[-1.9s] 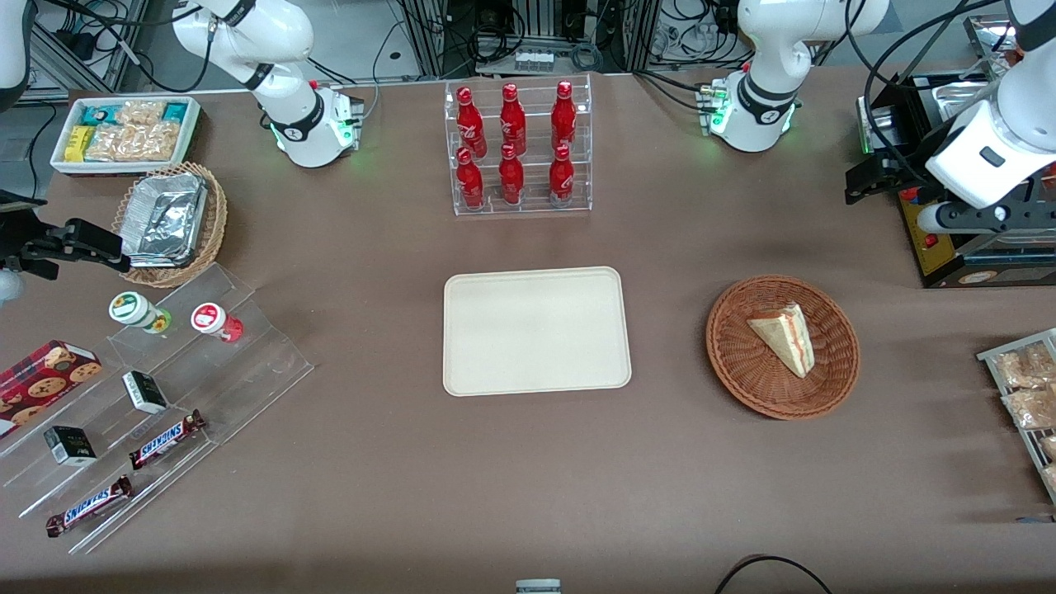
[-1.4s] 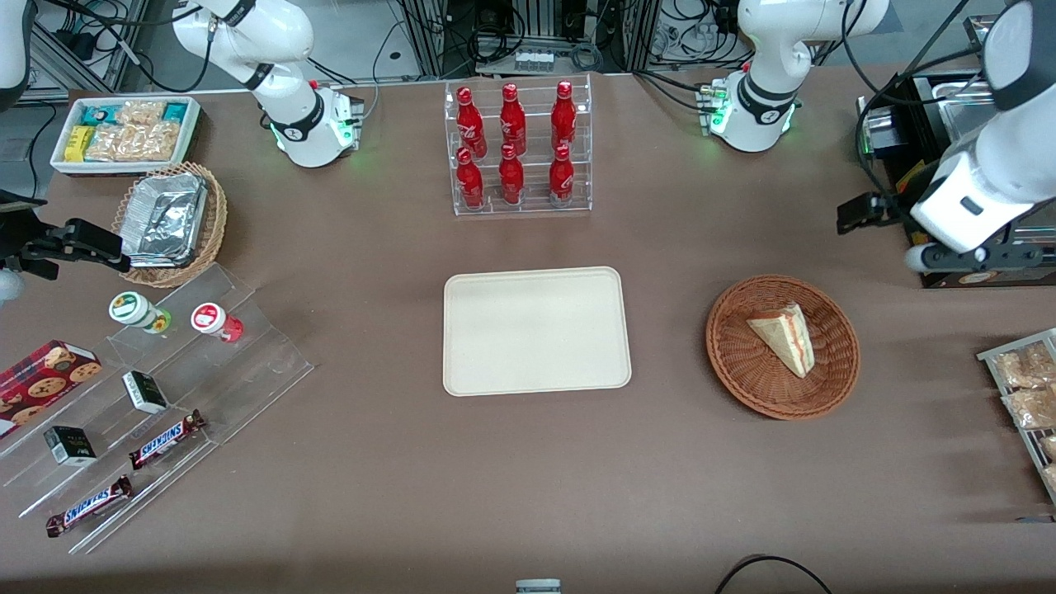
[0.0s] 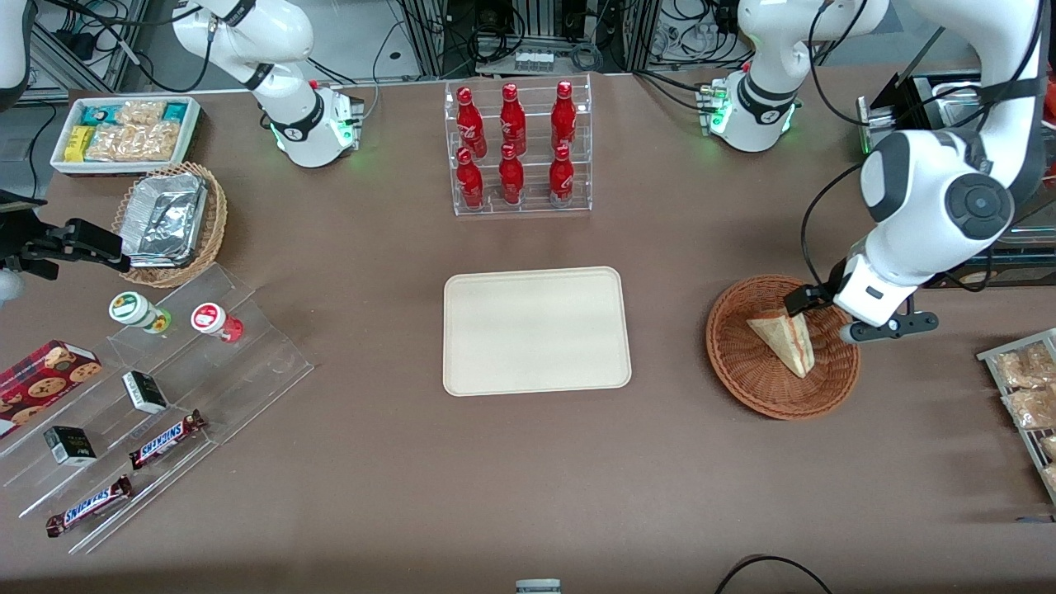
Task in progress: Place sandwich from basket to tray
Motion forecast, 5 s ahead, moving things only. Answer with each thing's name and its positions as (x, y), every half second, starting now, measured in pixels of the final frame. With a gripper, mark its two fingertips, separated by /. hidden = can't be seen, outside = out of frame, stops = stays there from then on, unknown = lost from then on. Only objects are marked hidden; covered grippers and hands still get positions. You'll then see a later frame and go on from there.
triangular sandwich: (785, 337) (785, 337) (785, 337) (785, 337) (785, 337) (788, 331) (785, 318) (730, 314) (645, 316) (561, 318) (537, 322)
gripper: (792, 312)/(840, 304) (783, 325)/(823, 306) (782, 332)/(815, 304) (777, 334)/(809, 306) (771, 338)/(801, 310) (775, 327)/(789, 315) (785, 300)/(794, 293) (729, 292)/(737, 289) (630, 287)/(637, 285) (554, 292)/(562, 291) (530, 302)/(537, 301)

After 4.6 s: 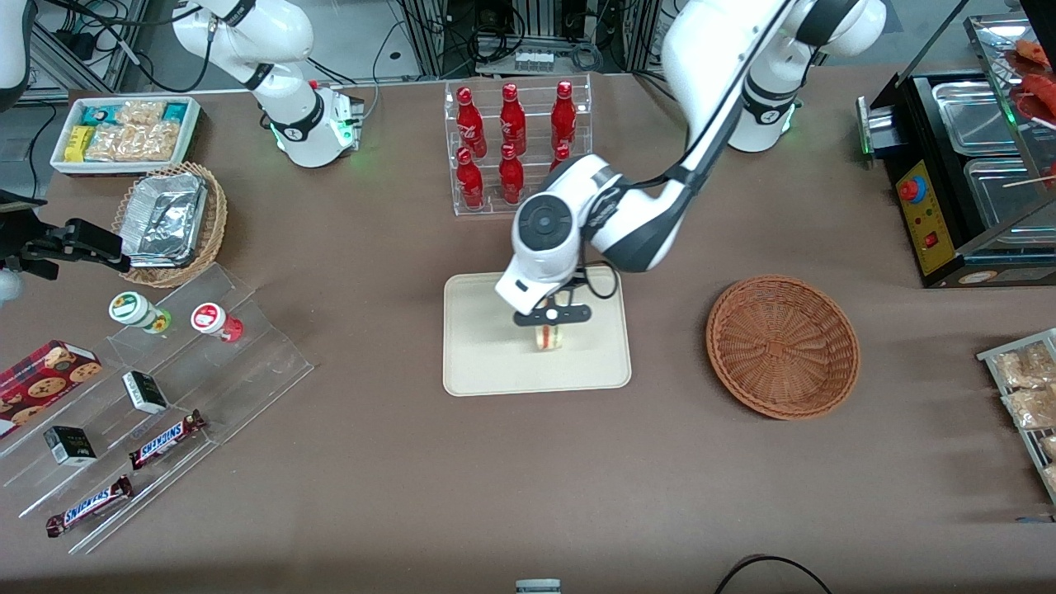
gripper: (547, 292)/(554, 291) (530, 303)/(537, 302) (532, 305)/(539, 304) (533, 305)/(540, 304) (515, 309)/(549, 304) (510, 305)/(558, 297) (572, 314)/(626, 312) (662, 320)/(719, 321) (721, 303)/(780, 305) (763, 276)/(822, 276) (799, 256)/(860, 255)

